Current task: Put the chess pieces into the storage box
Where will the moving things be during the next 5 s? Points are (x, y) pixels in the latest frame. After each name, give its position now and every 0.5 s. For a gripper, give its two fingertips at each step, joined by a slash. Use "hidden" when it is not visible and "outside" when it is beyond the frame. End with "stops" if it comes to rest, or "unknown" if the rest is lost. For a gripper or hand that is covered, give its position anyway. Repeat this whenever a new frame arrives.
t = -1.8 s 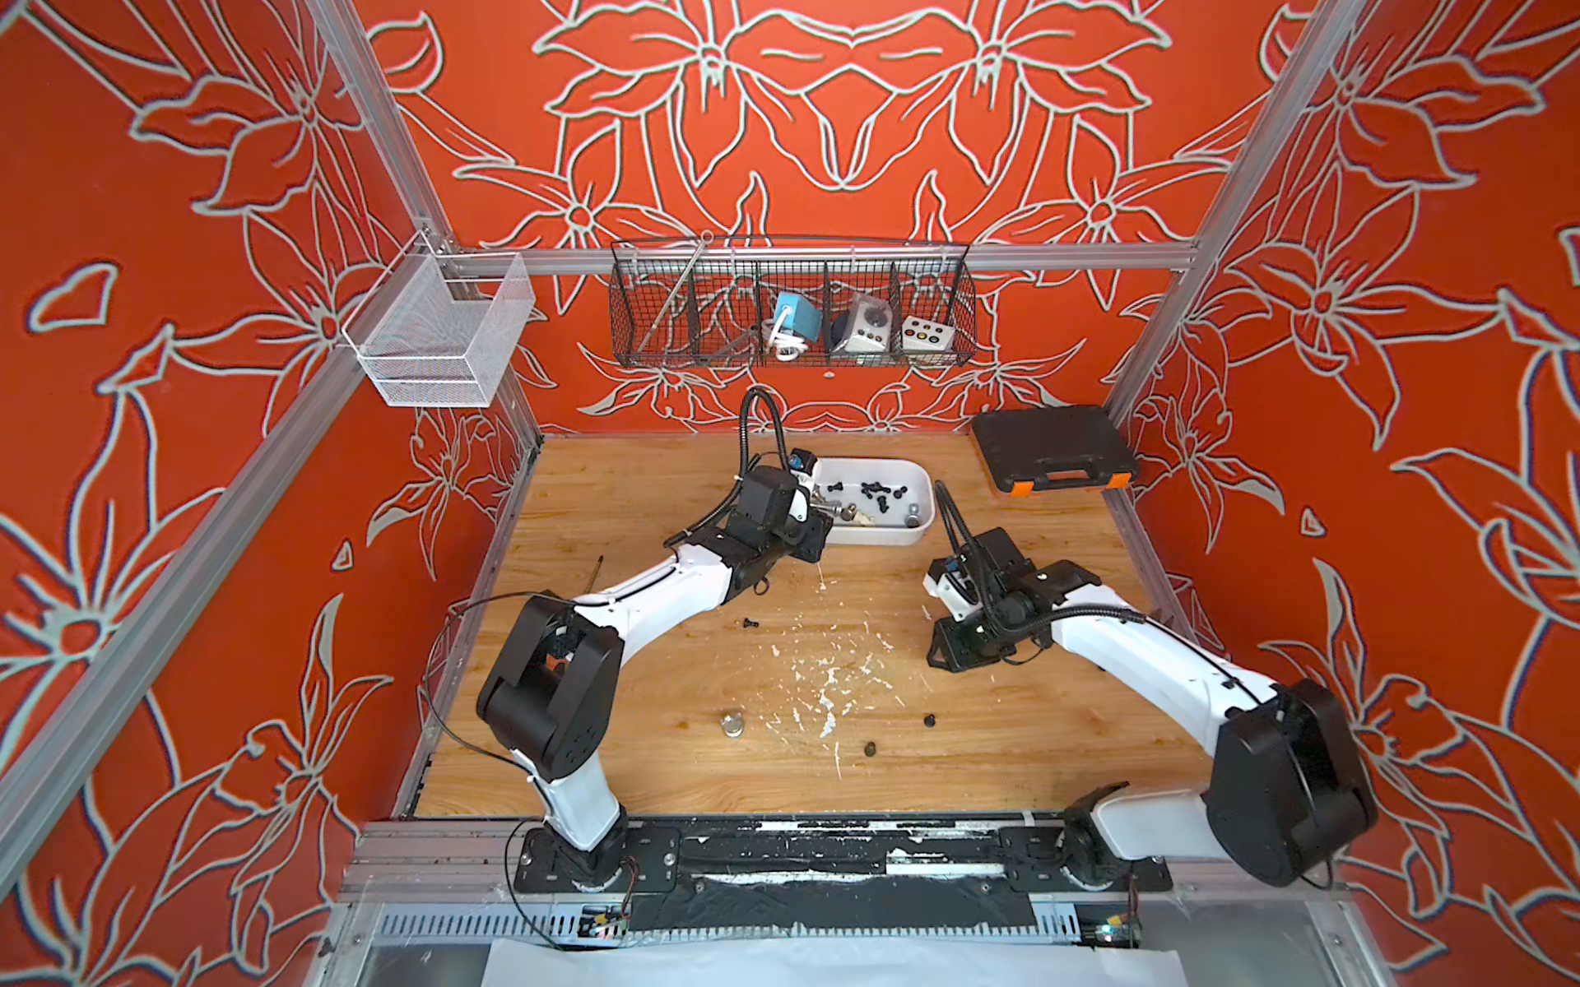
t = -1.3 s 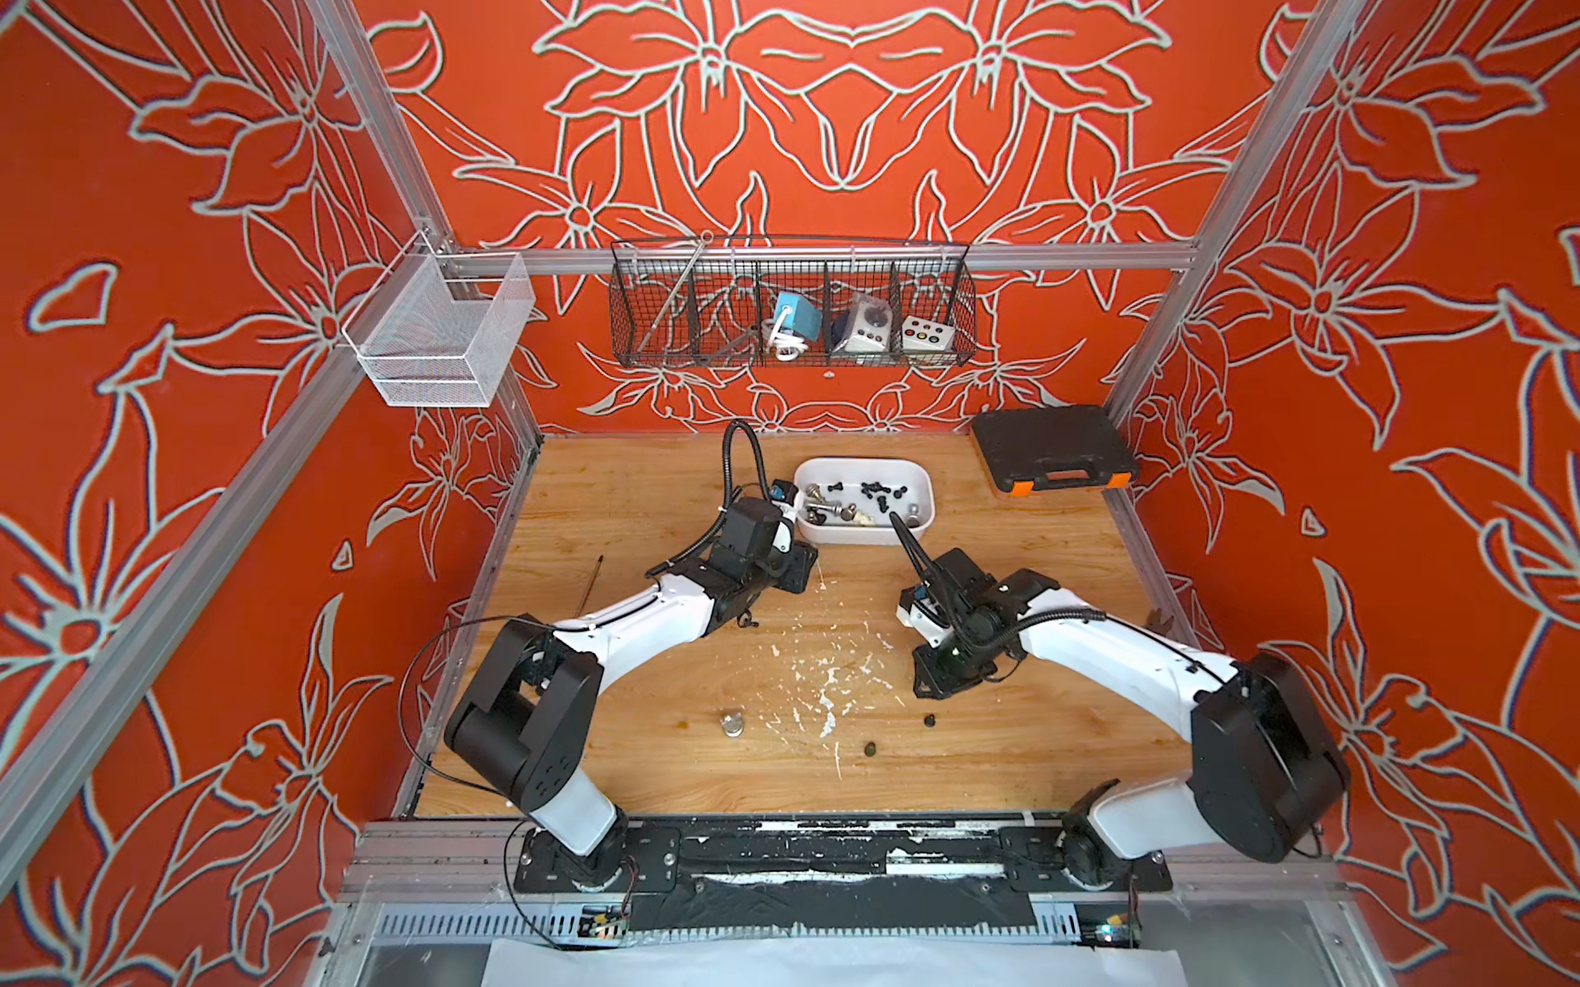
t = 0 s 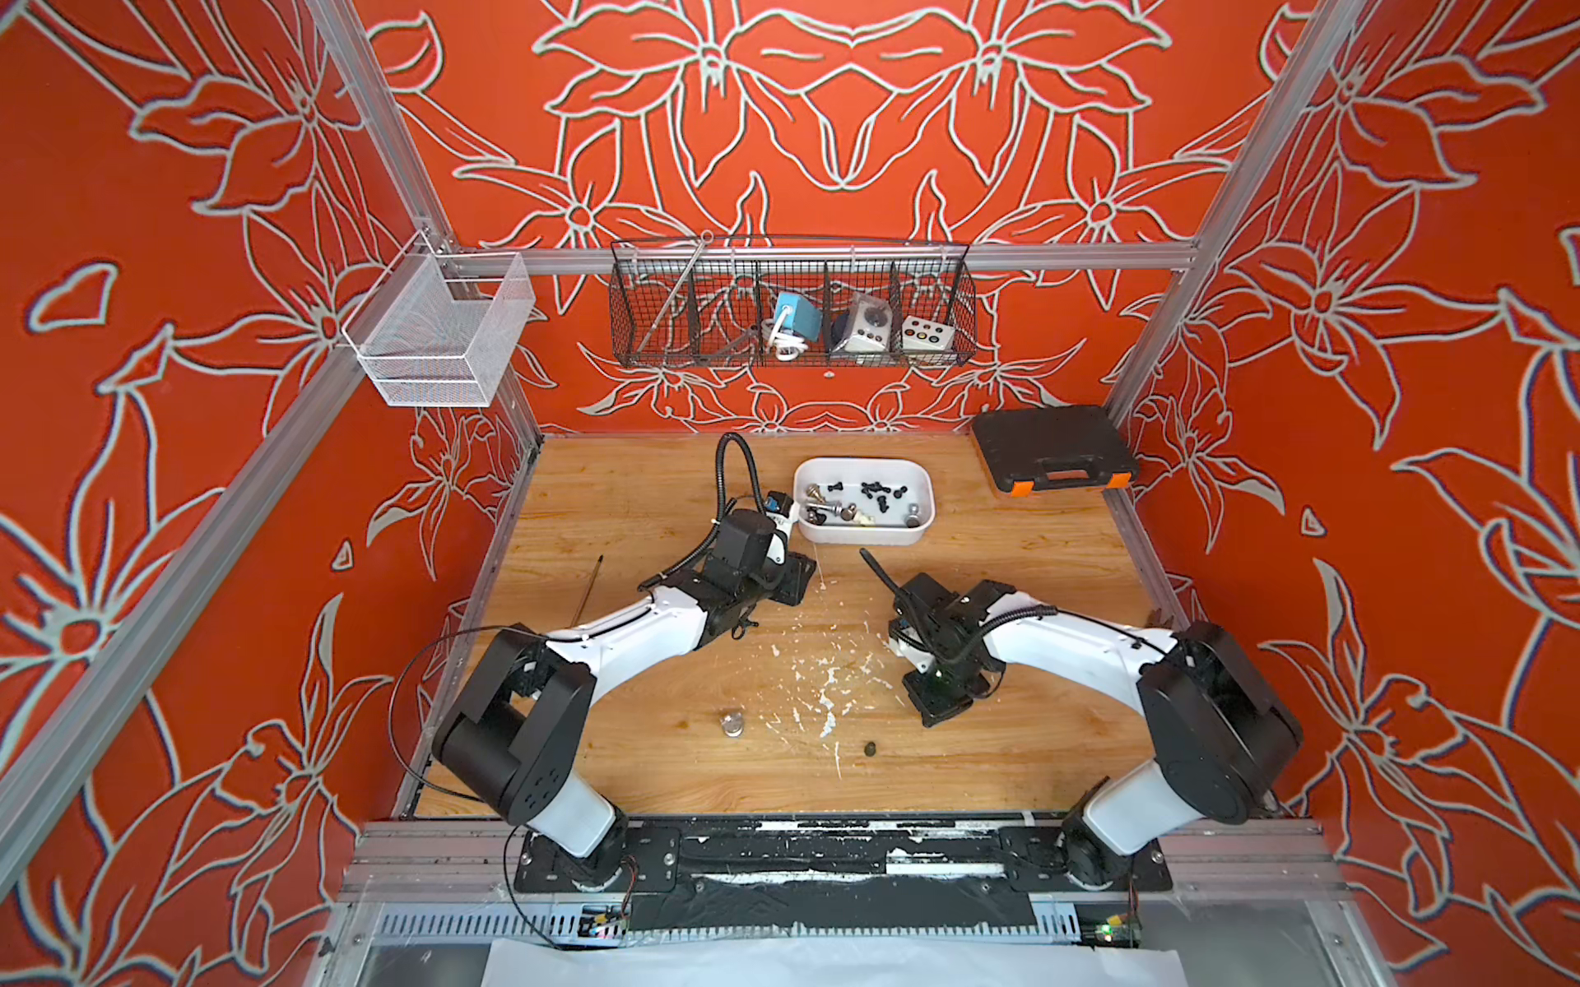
small black chess piece: (928, 721) hidden hidden hidden hidden hidden hidden hidden (864, 489) stops
robot's left gripper: (794, 560)/(814, 566) (793, 559)/(814, 565) (786, 561)/(807, 567) (772, 568)/(794, 574) (765, 570)/(786, 575) (761, 577)/(782, 582) (761, 577)/(782, 582) (757, 578)/(779, 582) (744, 600)/(766, 599) (739, 620)/(760, 615) (741, 634)/(762, 628)
robot's right gripper: (927, 721)/(931, 719) (920, 707)/(924, 705) (890, 565)/(894, 564) (875, 504)/(878, 504) (860, 482)/(863, 482) (852, 483)/(862, 485) (850, 485)/(863, 487) (859, 485)/(873, 487) (872, 495)/(887, 496) (883, 523)/(898, 524) (898, 535)/(913, 536)

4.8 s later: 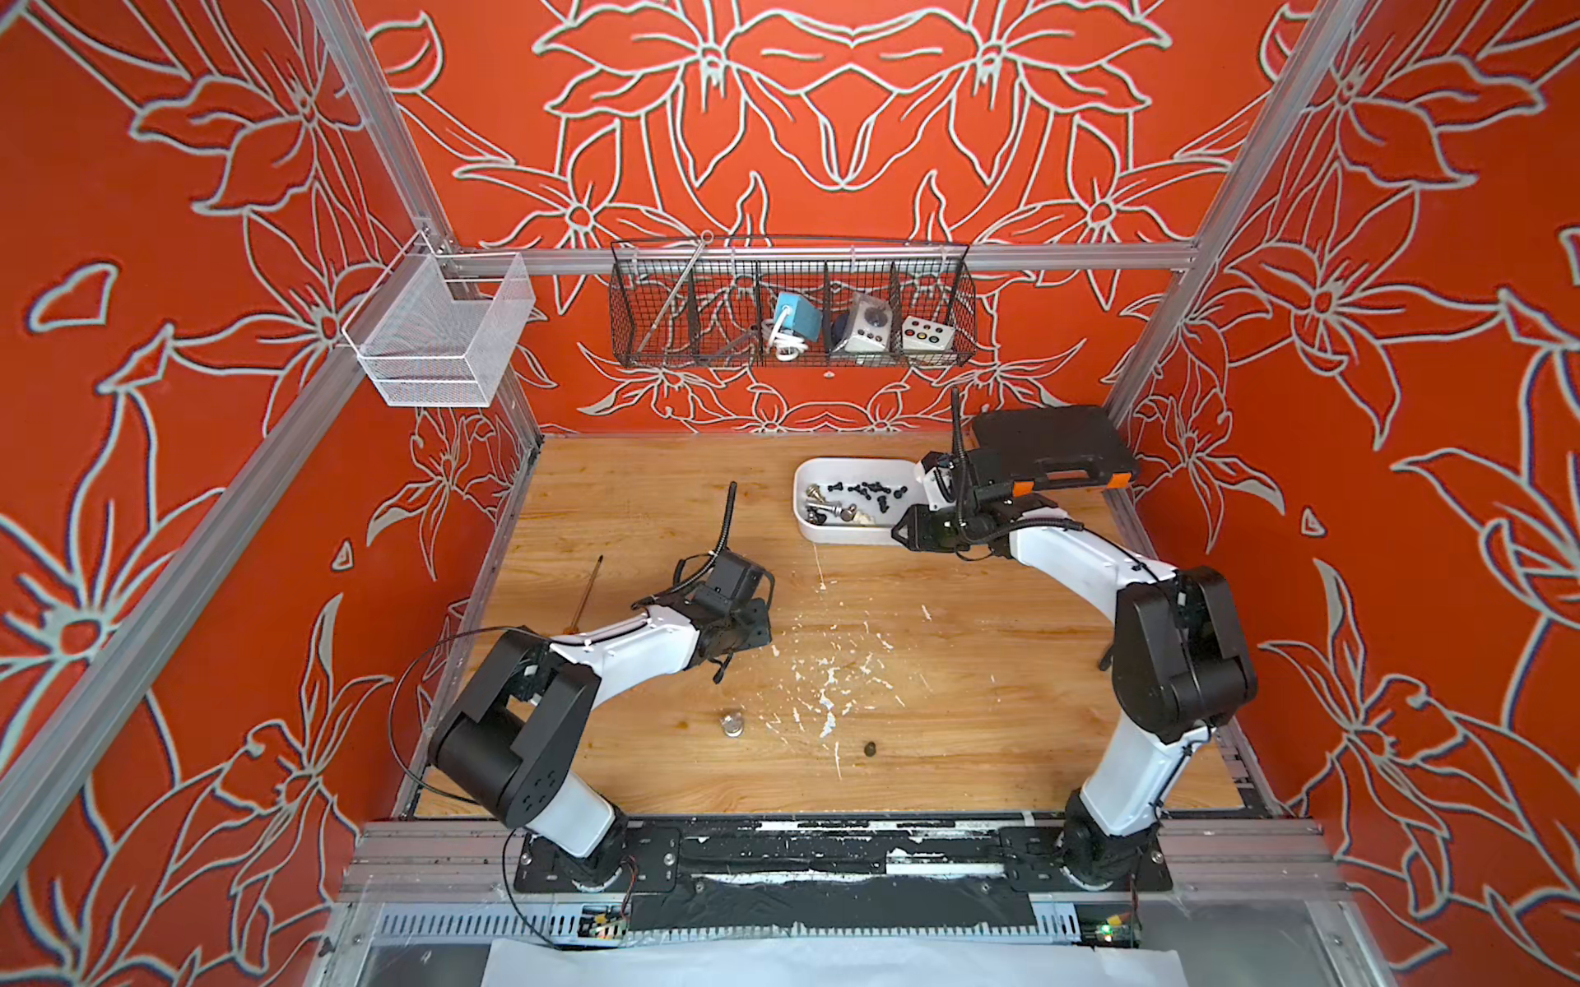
robot's left gripper: (741, 629)/(762, 624) (745, 632)/(766, 625) (748, 620)/(769, 614) (754, 608)/(772, 604) (764, 608)/(778, 606) (771, 606)/(780, 605) (782, 592)/(790, 592) (825, 510)/(832, 511) (852, 476)/(860, 477) stops
robot's right gripper: (893, 533)/(908, 534) (903, 536)/(918, 537) (912, 537)/(927, 539) (914, 539)/(929, 541) (915, 541)/(929, 543) (920, 547)/(935, 549) (927, 540)/(942, 543) (937, 543)/(952, 546) (947, 561)/(963, 563) stops

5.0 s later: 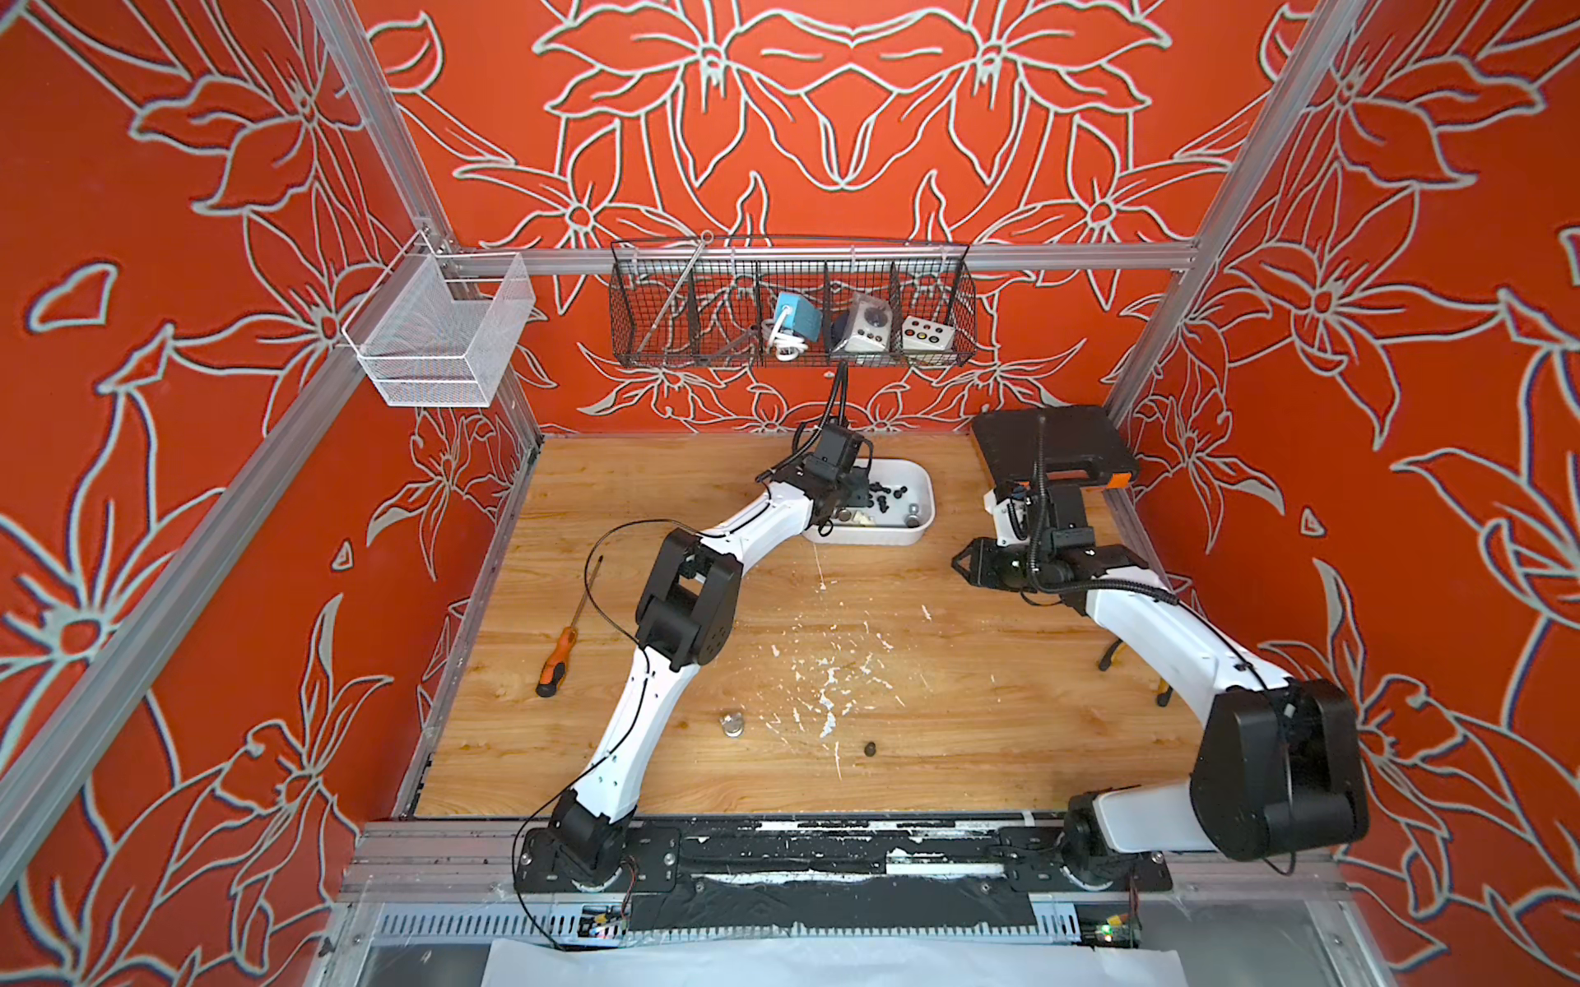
robot's left gripper: (844, 481)/(858, 482) (842, 480)/(857, 480) (819, 471)/(835, 472) (759, 518)/(775, 517) (721, 564)/(739, 561) (706, 585)/(724, 582) (704, 589)/(722, 586) (703, 592)/(722, 589) (705, 589)/(723, 586) (713, 572)/(731, 570) (719, 575)/(737, 572)
robot's right gripper: (954, 562)/(970, 565) (958, 566)/(975, 567) (934, 598)/(951, 596) (894, 699)/(907, 688) (875, 742)/(886, 727) (867, 751)/(875, 738) (867, 750)/(872, 741) (868, 748)/(871, 743) (860, 716)/(863, 711) (867, 540)/(871, 538) (900, 498)/(904, 497)

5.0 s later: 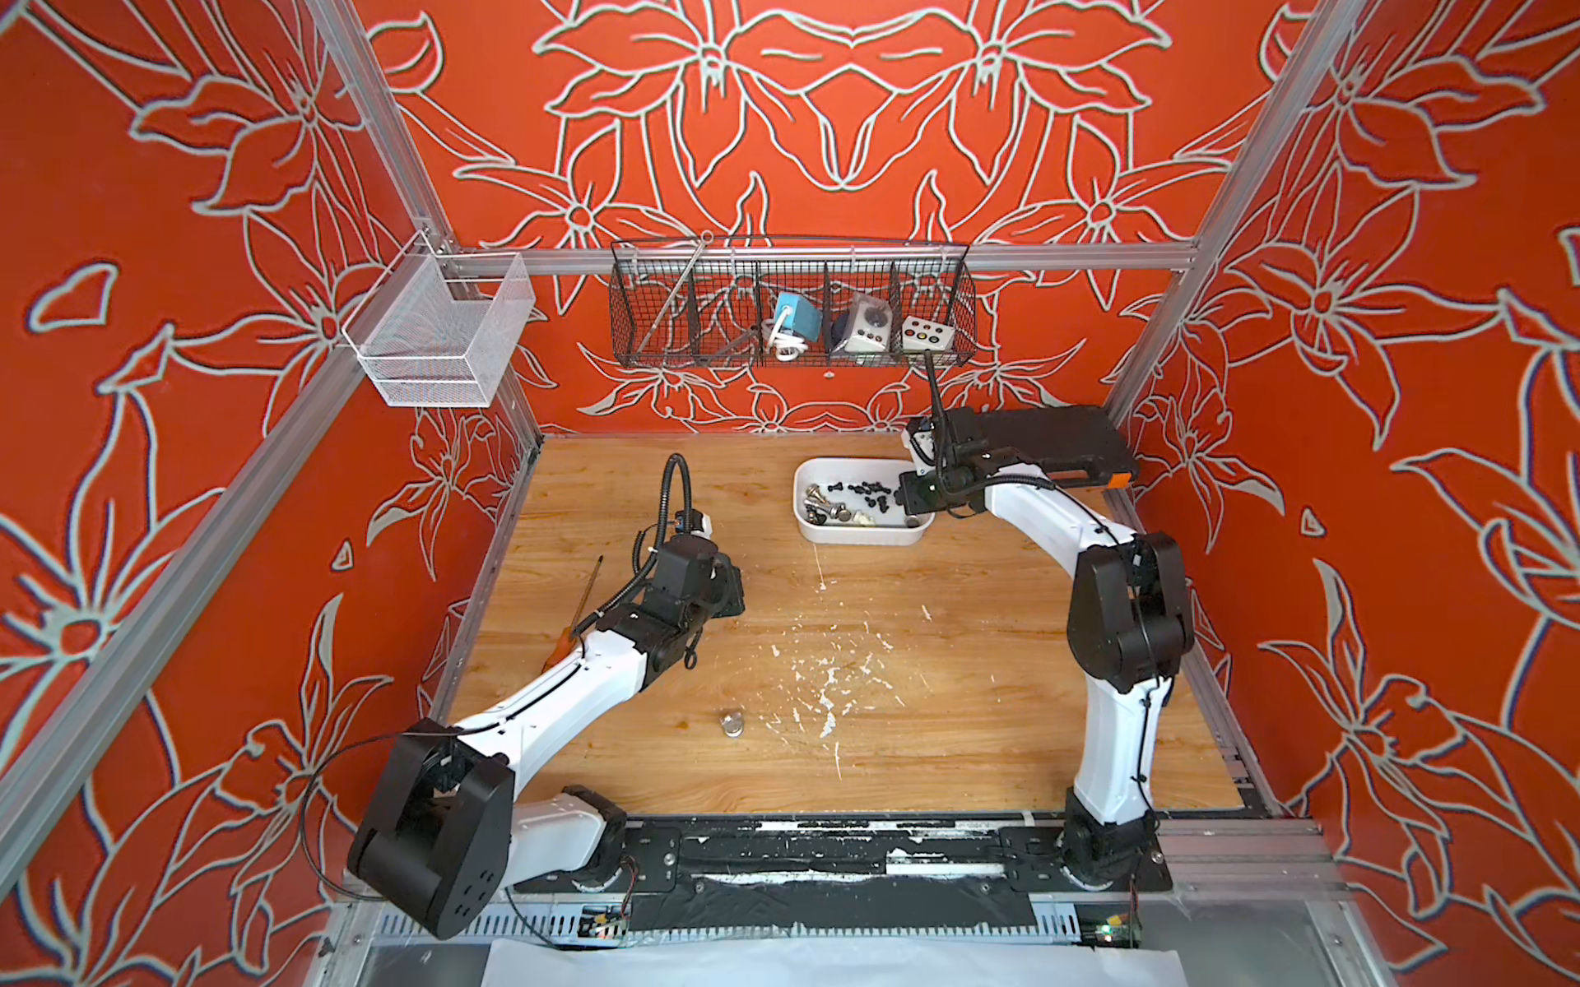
robot's left gripper: (719, 575)/(737, 572) (721, 578)/(739, 576) (722, 580)/(740, 577) (717, 593)/(736, 591) (738, 617)/(758, 623) (754, 644)/(768, 663) (732, 680)/(742, 702) (733, 705)/(741, 727) (728, 710)/(736, 730) (732, 721)/(734, 726) (764, 670)/(767, 675)
robot's right gripper: (900, 498)/(904, 497) (900, 491)/(910, 490) (901, 494)/(914, 494) (906, 511)/(919, 510) (910, 536)/(924, 535) (914, 546)/(927, 545) stops

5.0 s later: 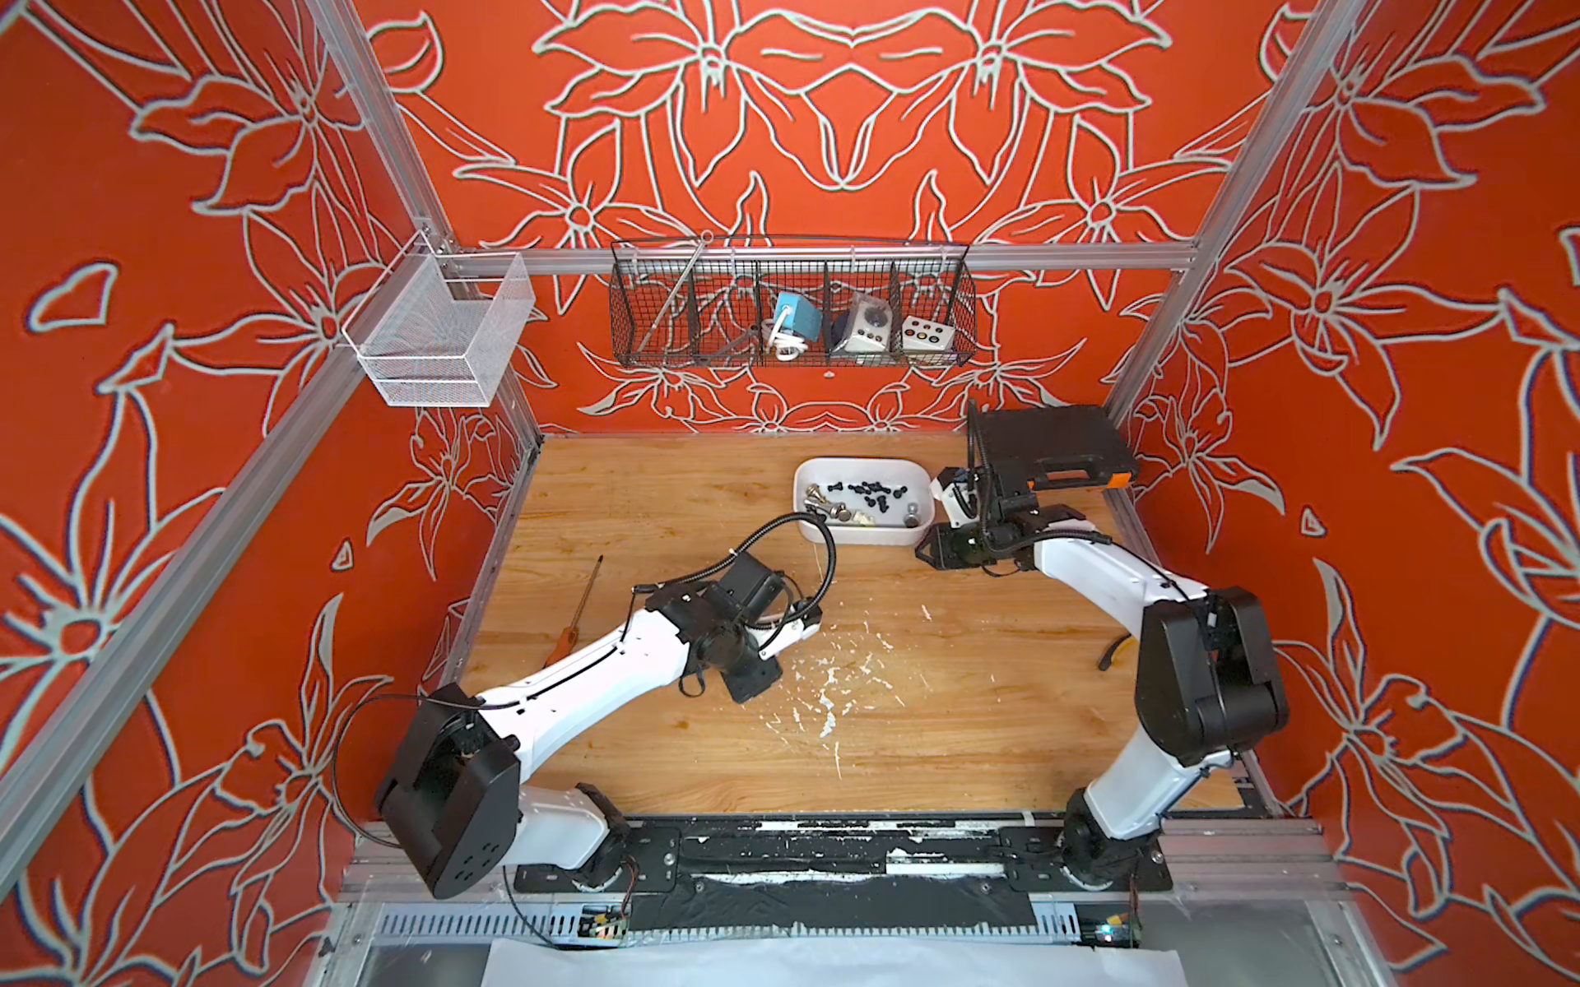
robot's left gripper: (764, 671)/(767, 676) (814, 546)/(818, 549) (849, 497)/(853, 499) (845, 494)/(856, 499) (842, 495)/(854, 502) (792, 493)/(805, 498) (675, 545)/(699, 548) (586, 604)/(647, 589) (573, 621)/(634, 599) (585, 591)/(644, 577) (606, 591)/(664, 585)
robot's right gripper: (917, 552)/(930, 551) (941, 554)/(954, 555) (951, 557)/(965, 558) (956, 563)/(969, 565) (956, 564)/(969, 565) (961, 565)/(976, 566) (978, 569)/(996, 571) (996, 566)/(1054, 574) (1012, 596)/(1073, 601) (1012, 580)/(1072, 583) (1014, 573)/(1074, 576)

